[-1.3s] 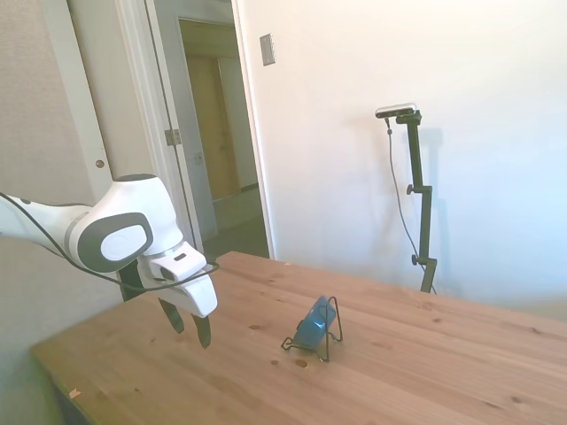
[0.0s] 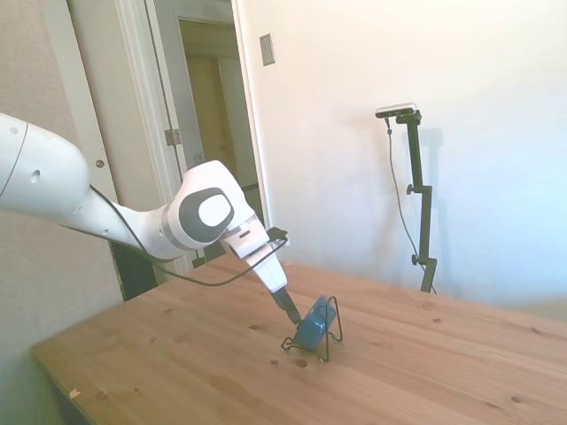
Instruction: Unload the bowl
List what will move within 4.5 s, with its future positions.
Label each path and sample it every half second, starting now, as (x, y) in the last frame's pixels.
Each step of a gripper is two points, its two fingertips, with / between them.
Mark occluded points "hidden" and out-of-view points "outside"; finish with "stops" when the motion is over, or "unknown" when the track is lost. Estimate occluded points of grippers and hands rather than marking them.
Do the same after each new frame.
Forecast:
blue bowl: (315, 324) (315, 324) (315, 324) (315, 324) (315, 324) (284, 320) (254, 316) (224, 313) (227, 317) (229, 320)
gripper: (296, 318)/(284, 305) (316, 334)/(305, 319) (325, 344)/(314, 328) (327, 341)/(317, 329) (319, 337)/(316, 332) (316, 334)/(315, 334) (267, 301)/(267, 301) (239, 319)/(239, 319) (244, 327)/(244, 327) (248, 325)/(243, 320)

